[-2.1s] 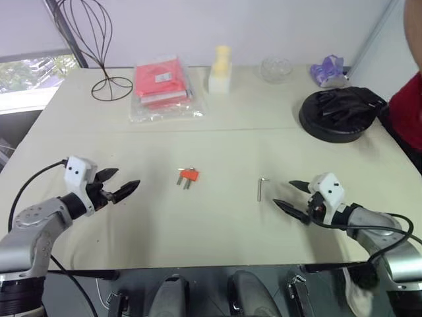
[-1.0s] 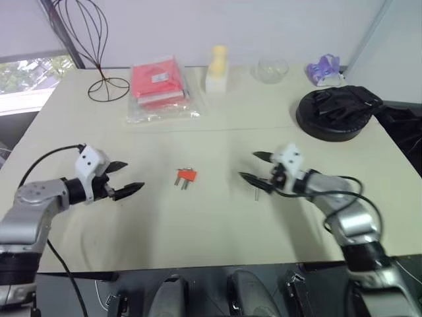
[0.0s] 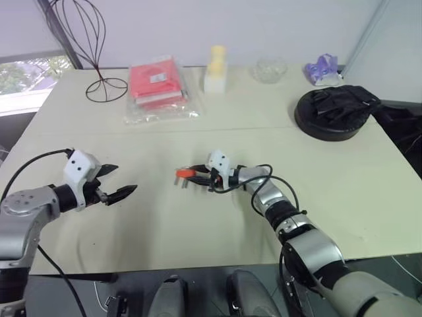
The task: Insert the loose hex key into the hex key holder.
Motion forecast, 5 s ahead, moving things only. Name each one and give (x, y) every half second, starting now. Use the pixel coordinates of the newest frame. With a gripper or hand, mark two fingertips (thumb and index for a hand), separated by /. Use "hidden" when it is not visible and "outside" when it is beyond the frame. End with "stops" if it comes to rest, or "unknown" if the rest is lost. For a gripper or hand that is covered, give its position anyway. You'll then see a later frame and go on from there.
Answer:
orange hex key holder: (185, 176) (188, 177) (188, 177) (188, 177) (187, 178) (202, 136) (200, 116) (197, 115) (196, 117) (193, 120) (190, 131)
left gripper: (119, 166)/(138, 186) (121, 163)/(140, 182) (122, 168)/(140, 187) (125, 168)/(143, 188) (127, 168)/(146, 187) (157, 130)/(168, 146) (179, 107)/(186, 124) (192, 103)/(200, 120) (198, 106)/(205, 117) (197, 113)/(203, 119) (193, 127)/(199, 132)
right gripper: (189, 168)/(185, 178) (194, 167)/(189, 183) (194, 167)/(191, 184) (196, 166)/(192, 183) (194, 170)/(192, 182) (211, 125)/(211, 141) (210, 104)/(209, 122) (206, 103)/(205, 122) (205, 106)/(203, 124) (215, 113)/(213, 137) (240, 136)/(234, 163)

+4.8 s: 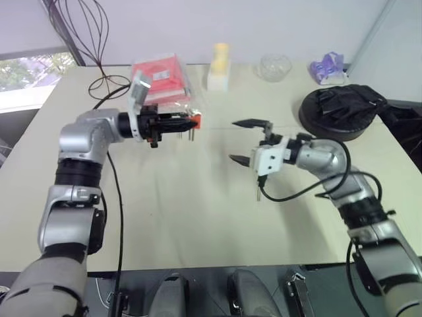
orange hex key holder: (189, 123) (190, 143) (193, 157) (193, 152) (188, 143) (194, 126) (203, 118) (207, 116) (208, 116) (207, 115) (207, 122)
silver hex key: (260, 188) (260, 188) (259, 188) (253, 185) (248, 154) (227, 89) (217, 79) (217, 79) (216, 81) (217, 81) (223, 80)
left gripper: (193, 119)/(198, 124) (194, 139)/(200, 145) (196, 152)/(203, 159) (196, 146)/(203, 153) (191, 137)/(198, 143) (197, 118)/(203, 126) (206, 111)/(213, 119) (210, 110)/(217, 117) (211, 109)/(218, 116) (210, 108)/(217, 116) (210, 115)/(217, 123)
right gripper: (231, 123)/(229, 156) (254, 155)/(241, 174) (266, 178)/(249, 187) (256, 175)/(246, 181) (246, 143)/(242, 146) (225, 77)/(221, 80) (216, 67)/(212, 70) (215, 67)/(211, 70) (214, 69)/(210, 71) (216, 69)/(212, 72) (221, 67)/(216, 70)

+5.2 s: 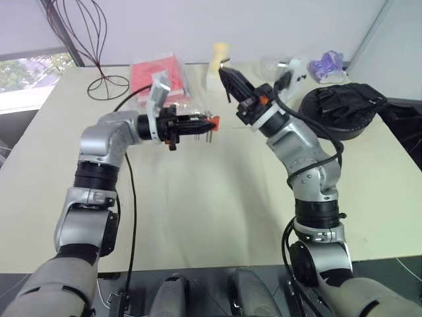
orange hex key holder: (207, 125) (213, 119) (216, 111) (215, 111) stops
left gripper: (210, 118)/(217, 125) (215, 111)/(223, 118) (219, 102)/(226, 109) (217, 103)/(224, 109) (218, 101)/(225, 108) (217, 102)/(224, 109) (217, 102)/(224, 109) (216, 102)/(224, 109) (219, 99)/(226, 105) (218, 98)/(224, 102) (216, 94)/(222, 97)
right gripper: (223, 67)/(218, 69) (220, 63)/(216, 66) (218, 63)/(214, 66) (218, 63)/(214, 66) (218, 63)/(214, 66) (219, 63)/(215, 66) (217, 65)/(213, 67) (219, 66)/(215, 68) (226, 63)/(221, 66) (228, 69)/(224, 72) (230, 70)/(226, 72)
human hand: outside outside outside outside outside (415, 129)/(409, 134) (408, 118)/(401, 125) (413, 117)/(406, 122) (413, 120)/(406, 125) (404, 116)/(397, 122) (396, 112)/(390, 117)

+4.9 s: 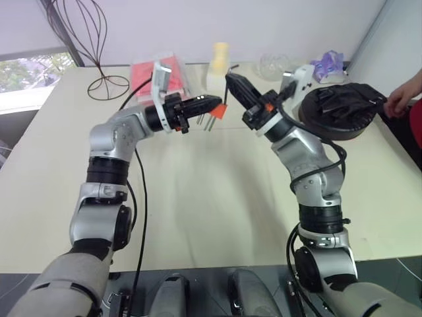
orange hex key holder: (213, 110) (214, 99) (213, 92) (211, 87) (212, 90) (212, 94) (208, 94) stops
silver hex key: (228, 84) (231, 71) (231, 60) (230, 54) (232, 57) (230, 60) (239, 56) (233, 52) (229, 55) (226, 59) (224, 71)
left gripper: (216, 96)/(222, 100) (217, 83)/(222, 86) (216, 76)/(221, 78) (214, 70)/(219, 72) (215, 73)/(220, 76) (216, 79)/(220, 81) (211, 78)/(216, 81) (210, 75)/(214, 77) stops
right gripper: (229, 73)/(226, 75) (233, 58)/(229, 60) (235, 44)/(231, 46) (245, 52)/(227, 51) (241, 54)/(226, 54) (231, 52)/(225, 54) (239, 50)/(235, 51) (232, 45)/(228, 46) (228, 47)/(224, 48) (226, 50)/(221, 51) (228, 57)/(220, 57)

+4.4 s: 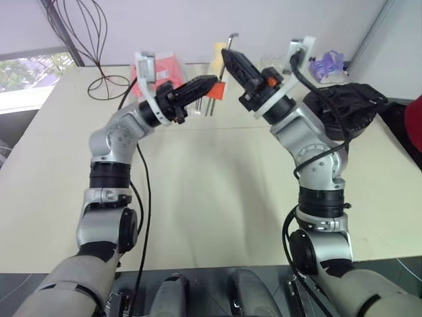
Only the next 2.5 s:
orange hex key holder: (211, 92) (210, 91) (210, 91) (205, 98) (189, 137) (175, 162)
silver hex key: (226, 57) (224, 68) (222, 80) (216, 93) (197, 136) (183, 162)
left gripper: (213, 76)/(218, 78) (212, 75)/(217, 77) (212, 75)/(217, 77) (207, 82)/(211, 84) (191, 124)/(194, 126) (179, 152)/(182, 153)
right gripper: (226, 49)/(222, 50) (227, 55)/(220, 56) (229, 62)/(219, 63) (234, 72)/(223, 75) (234, 107)/(223, 114) (231, 129)/(221, 139)

